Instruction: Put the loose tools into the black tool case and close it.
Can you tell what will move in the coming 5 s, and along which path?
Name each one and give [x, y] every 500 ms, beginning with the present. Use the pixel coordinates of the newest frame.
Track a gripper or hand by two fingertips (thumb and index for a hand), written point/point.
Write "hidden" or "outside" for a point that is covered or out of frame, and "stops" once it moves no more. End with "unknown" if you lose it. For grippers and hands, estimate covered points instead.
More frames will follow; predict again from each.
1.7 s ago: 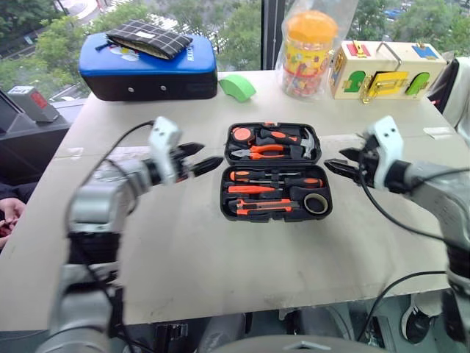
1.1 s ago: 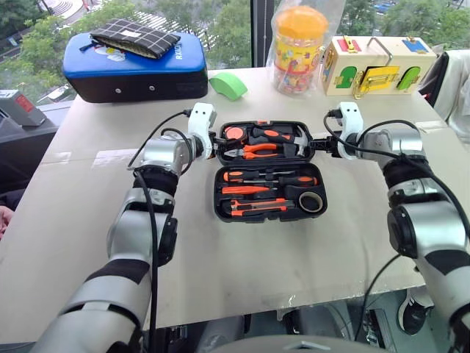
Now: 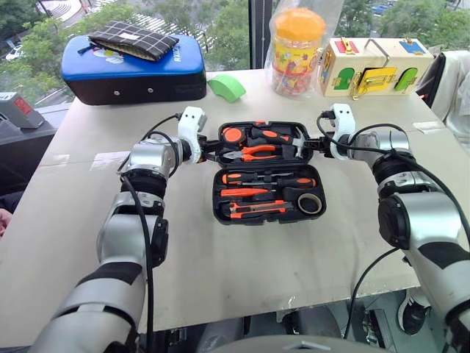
black tool case: [268, 174] [271, 170] [273, 173] [272, 186] [272, 188] [271, 179] [270, 171] stops
left gripper: [239, 147]/[223, 142] [232, 143]/[221, 140] [217, 154]/[213, 152] [202, 182]/[201, 178] [220, 193]/[219, 190] [234, 187]/[233, 184] [249, 181]/[248, 178] [255, 179]/[253, 176] stops
right gripper: [298, 144]/[308, 140] [304, 141]/[311, 138] [315, 170]/[320, 167] [317, 222]/[319, 217] [304, 236]/[305, 232] [299, 220]/[300, 216] [294, 204]/[295, 200] [290, 197]/[291, 193] [288, 195]/[289, 192] [286, 194]/[287, 191] [283, 207]/[284, 204]

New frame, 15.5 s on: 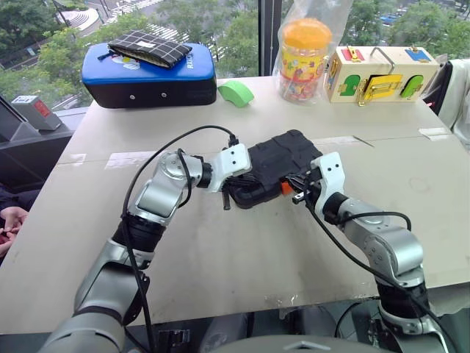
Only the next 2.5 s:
black tool case: [273, 169] [269, 172] [267, 174] [266, 175] [267, 174] [269, 172]
left gripper: [262, 185]/[261, 182] [257, 187]/[256, 184] [255, 189]/[253, 187] [254, 191]/[253, 188] [256, 190]/[255, 187] [260, 188]/[258, 185]
human hand: [7, 229]/[15, 230] [4, 235]/[11, 237] [2, 239]/[9, 241] [2, 240]/[8, 242] [3, 238]/[10, 239] [4, 233]/[13, 235]

